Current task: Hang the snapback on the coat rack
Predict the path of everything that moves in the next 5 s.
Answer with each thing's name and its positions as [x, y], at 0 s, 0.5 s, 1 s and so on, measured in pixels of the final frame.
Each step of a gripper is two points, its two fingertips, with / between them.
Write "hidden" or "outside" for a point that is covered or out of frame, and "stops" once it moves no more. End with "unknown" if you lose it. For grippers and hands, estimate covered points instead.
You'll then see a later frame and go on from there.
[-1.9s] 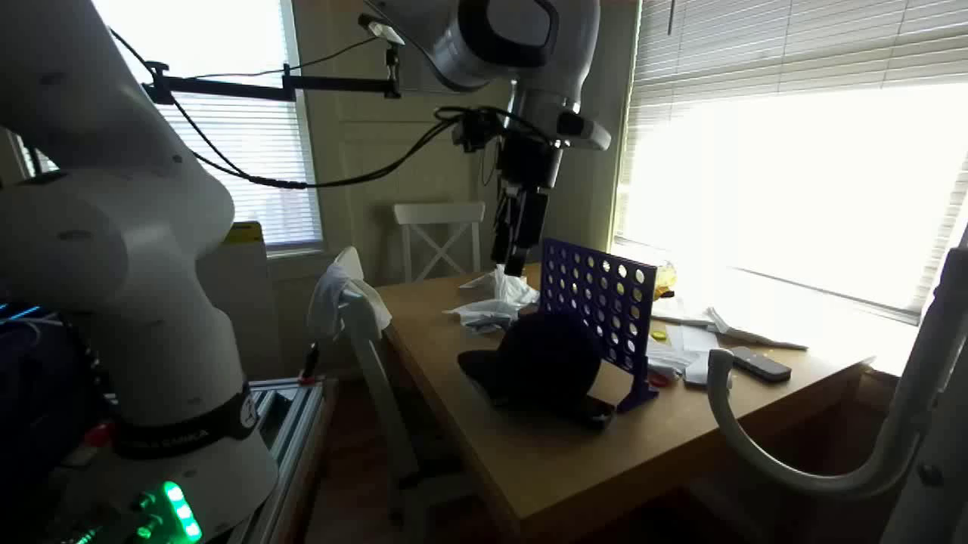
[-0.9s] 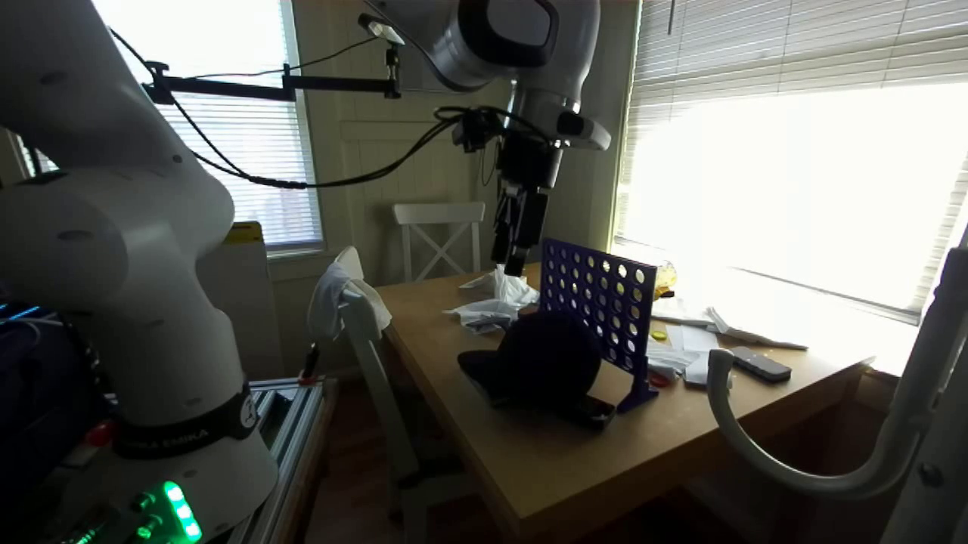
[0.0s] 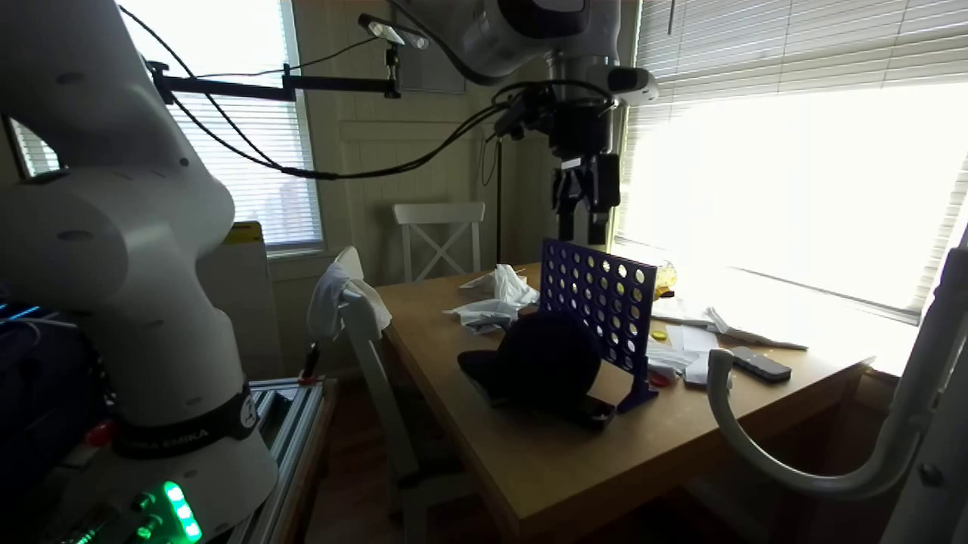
gripper: [597, 243]/[569, 241] [599, 244]/[571, 242] [601, 240]/[572, 237] [578, 243]/[549, 237] [573, 281]/[545, 269] [572, 286]/[544, 274] [569, 301]/[542, 288] [572, 310]/[549, 296] [576, 311]/[557, 300] [573, 313]/[558, 304] [573, 317]/[560, 309]

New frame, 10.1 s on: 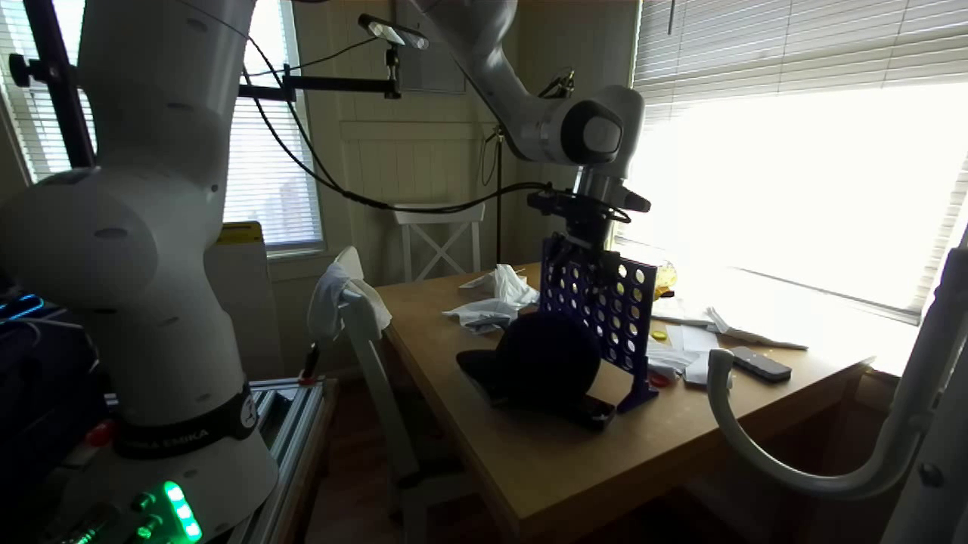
gripper: [589, 305]/[556, 288] [579, 317]/[549, 300] [572, 318]/[552, 306] [577, 316]/[555, 303] [575, 311]/[554, 300] [569, 306]/[547, 295] [569, 321]/[551, 313] [576, 326]/[558, 318] [581, 329]/[564, 321] stops

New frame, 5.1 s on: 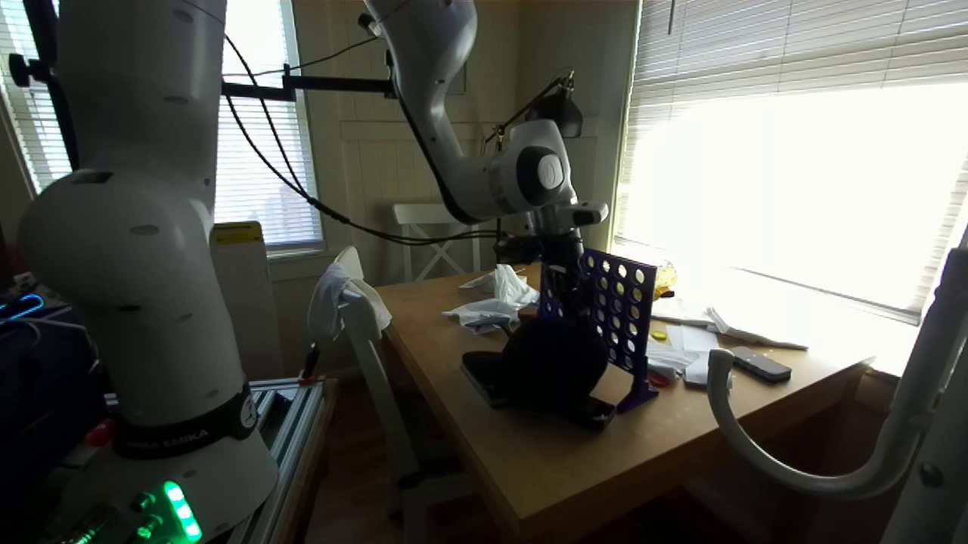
dark snapback cap: [544, 364] [543, 363] [537, 344] [531, 323] [495, 310] [524, 218] [528, 92] [539, 56] [551, 23] hidden hidden
gripper: [584, 324]/[571, 318] [576, 328]/[571, 325] [574, 322]/[569, 319] [561, 288]/[556, 286] [530, 272]/[526, 270] [545, 172]/[541, 174] [546, 9]/[543, 22] outside outside outside outside

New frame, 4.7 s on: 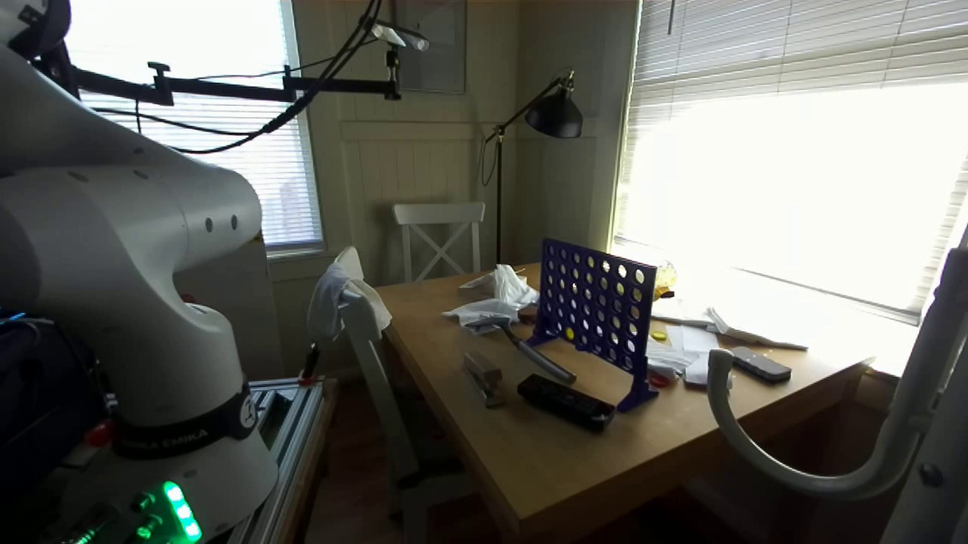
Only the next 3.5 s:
dark snapback cap: hidden hidden [582, 6] [658, 32] [734, 58] [785, 67] [821, 65] [857, 64]

